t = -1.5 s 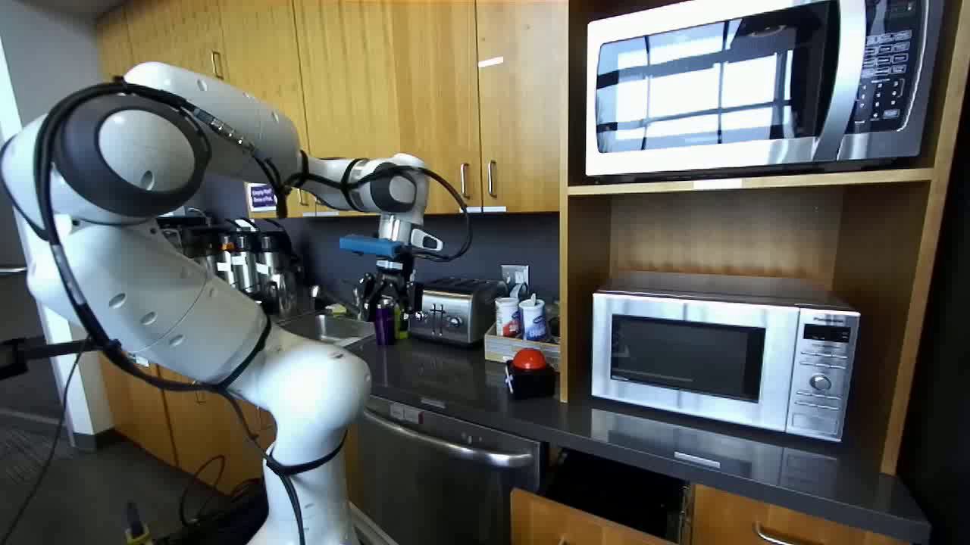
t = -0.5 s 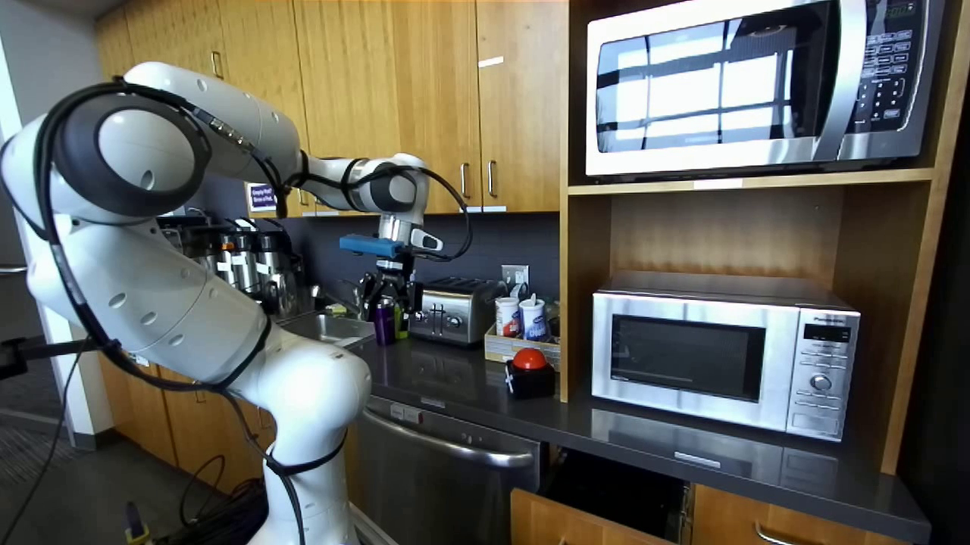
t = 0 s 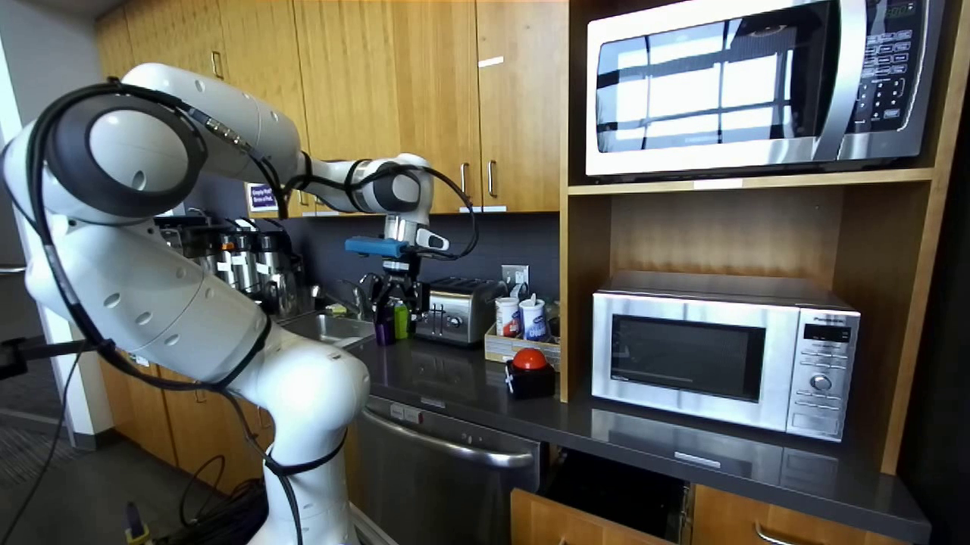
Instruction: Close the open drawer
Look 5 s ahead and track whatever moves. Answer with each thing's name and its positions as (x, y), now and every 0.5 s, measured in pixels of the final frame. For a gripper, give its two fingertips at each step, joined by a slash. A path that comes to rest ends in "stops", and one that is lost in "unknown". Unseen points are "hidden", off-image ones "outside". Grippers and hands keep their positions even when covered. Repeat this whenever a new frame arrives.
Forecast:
gripper: (410, 332)/(380, 324) (433, 338)/(404, 333) (442, 347)/(416, 337) (460, 337)/(437, 321) (478, 325)/(454, 312) (491, 326)/(469, 313) (490, 327)/(468, 313) (493, 320)/(472, 308) (529, 323)/(506, 313) (556, 349)/(534, 335) (566, 382)/(547, 361)

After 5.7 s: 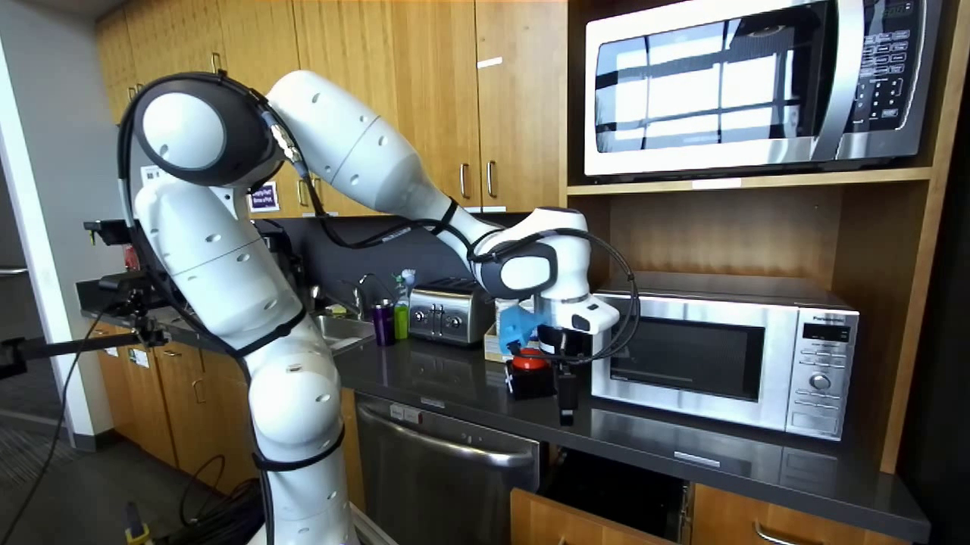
gripper: (566, 423)/(559, 395) (574, 443)/(574, 412) (575, 458)/(580, 426) (578, 472)/(586, 437) (573, 496)/(583, 462) (578, 522)/(588, 486) outside/(598, 509) outside/(601, 534) outside/(596, 542) outside/(591, 529) (580, 543)/(589, 507)

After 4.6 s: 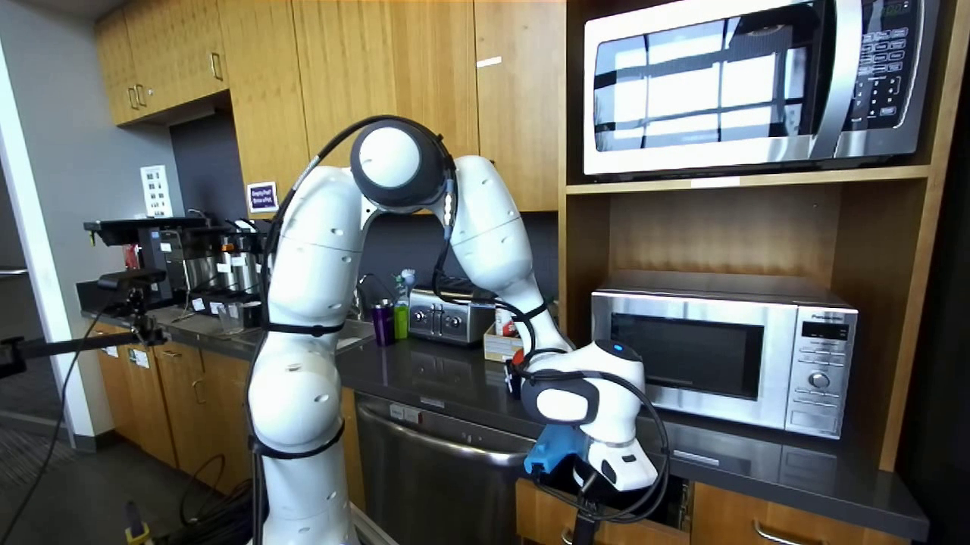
wooden drawer with metal handle: (599, 512) (607, 511) (613, 509) (617, 507) stops
gripper: outside/(591, 525) (579, 539)/(588, 502) (572, 511)/(580, 476) (573, 504)/(582, 468) (578, 510)/(589, 473) (582, 520)/(595, 482) (579, 535)/(592, 497) outside/(598, 508) (591, 543)/(602, 506) (592, 534)/(603, 498) (590, 535)/(602, 499)

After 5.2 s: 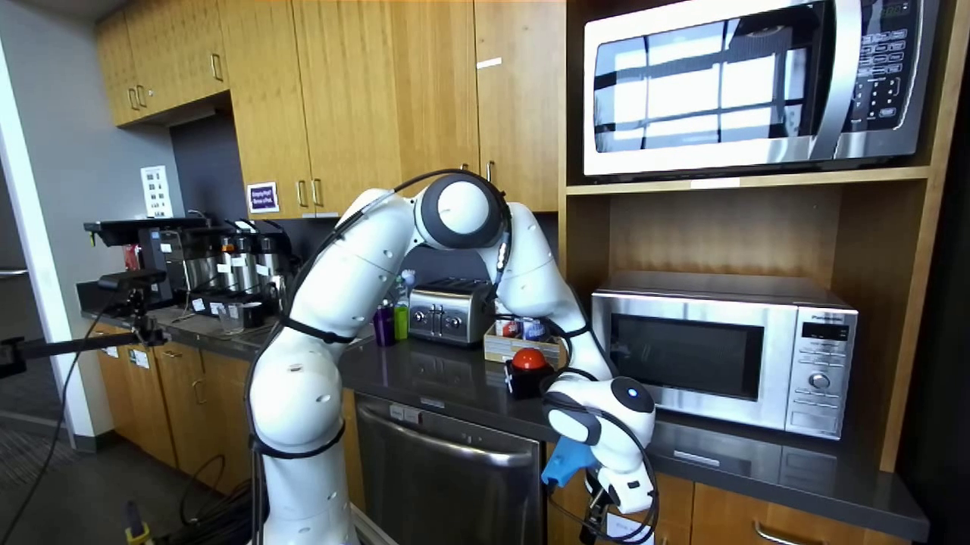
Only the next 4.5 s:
gripper: (587, 541)/(598, 504) (570, 533)/(578, 494) (540, 487)/(539, 452) (509, 417)/(496, 394) (475, 369)/(453, 356) (457, 348)/(428, 339) (444, 336)/(413, 331) stops

